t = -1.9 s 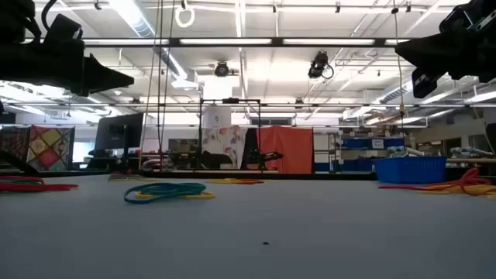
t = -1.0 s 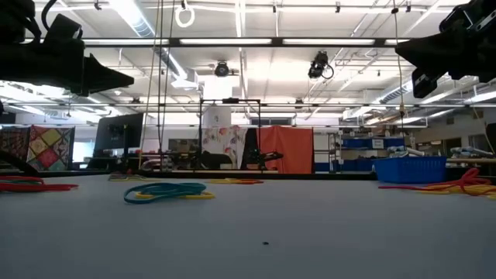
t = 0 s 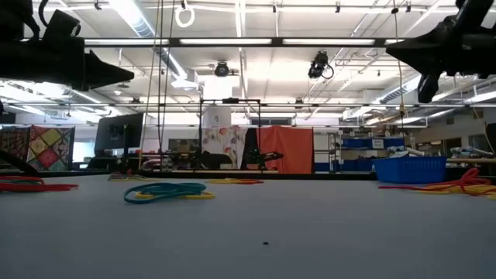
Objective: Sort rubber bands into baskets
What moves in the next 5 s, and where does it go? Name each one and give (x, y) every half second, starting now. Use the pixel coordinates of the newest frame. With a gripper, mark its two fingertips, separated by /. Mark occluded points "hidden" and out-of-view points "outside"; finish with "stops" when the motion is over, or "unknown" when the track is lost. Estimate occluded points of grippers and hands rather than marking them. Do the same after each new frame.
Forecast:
teal rubber band: (17, 182) (17, 182) (17, 182) (17, 182) (17, 182) (17, 182) (19, 181) (24, 178) (29, 175) (56, 121) (31, 65)
robot's left gripper: (134, 76)/(134, 76) (133, 79)/(134, 78) (136, 95)/(140, 93) (146, 125)/(153, 126) (121, 157)/(127, 156) (58, 158)/(60, 158) (39, 179)/(32, 180) (30, 187)/(27, 187) (50, 165)/(49, 165) (81, 70)/(81, 70) outside
robot's right gripper: (386, 49)/(385, 52) (383, 79)/(383, 81) (364, 105)/(365, 108) (353, 106)/(353, 109) (359, 127)/(360, 130) (359, 138)/(359, 141) (360, 141)/(360, 143) (359, 139)/(359, 142) (354, 133)/(354, 136) stops

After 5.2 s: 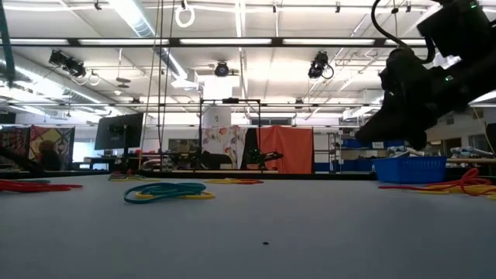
red plastic basket: hidden hidden hidden hidden (15, 146) (31, 157) stops
robot's left gripper: outside outside outside outside outside outside (23, 82)/(8, 79) (35, 160)/(34, 162) (18, 186)/(16, 189) (30, 169)/(27, 170) (31, 176)/(25, 177)
robot's right gripper: (357, 140)/(358, 142) (363, 174)/(365, 175) (358, 177)/(360, 178) (358, 176)/(359, 178) (358, 176)/(359, 178) (357, 176)/(359, 178) (358, 177)/(359, 178) (354, 173)/(356, 175) stops

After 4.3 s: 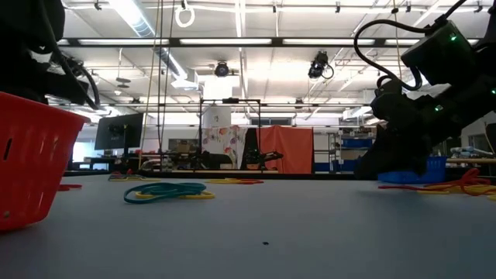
teal rubber band: hidden hidden hidden hidden (81, 33) (61, 29) hidden hidden hidden hidden hidden
robot's left gripper: (26, 169)/(24, 171) (34, 170)/(29, 170) (27, 182)/(22, 184) (45, 151)/(45, 151) (98, 24)/(98, 24) outside outside outside outside outside (47, 82)/(35, 79)

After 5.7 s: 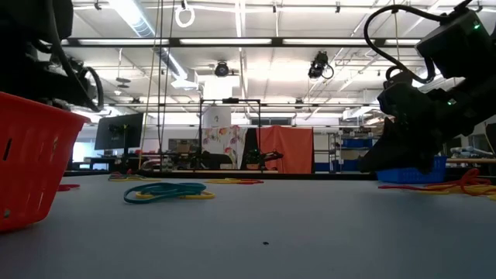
teal rubber band: hidden hidden hidden (47, 93) (12, 51) hidden hidden (10, 143) stops
red rubber band: (41, 187) (42, 186) (51, 183) (81, 190) stops
robot's left gripper: (28, 177)/(19, 180) (19, 194)/(10, 196) (52, 160)/(52, 160) (92, 56)/(92, 56) outside outside outside (119, 56)/(103, 44) (151, 133)/(137, 128) (147, 191)/(130, 194) (147, 192)/(143, 193)

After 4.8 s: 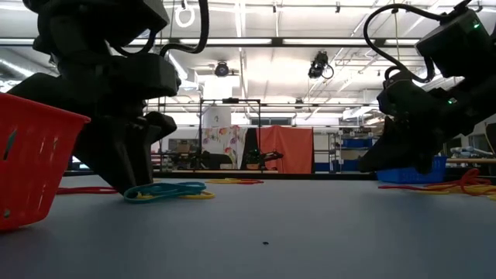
teal rubber band: (169, 188) (174, 187) (144, 138) (119, 93) (109, 70) hidden hidden hidden hidden hidden hidden
teal rubber band: (161, 193) (167, 192) (156, 183) (150, 184) (151, 194) (148, 199) stops
robot's left gripper: (147, 195)/(132, 198) (157, 179)/(155, 180) (154, 116)/(154, 116) (100, 14)/(100, 14) outside outside outside outside outside outside outside

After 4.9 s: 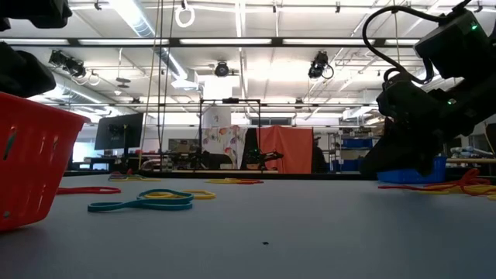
robot's left gripper: outside outside outside outside outside (87, 92)/(75, 86) (139, 122)/(143, 124) (123, 157)/(130, 157) (113, 171)/(121, 172) (115, 175)/(116, 176) (115, 158)/(115, 158)

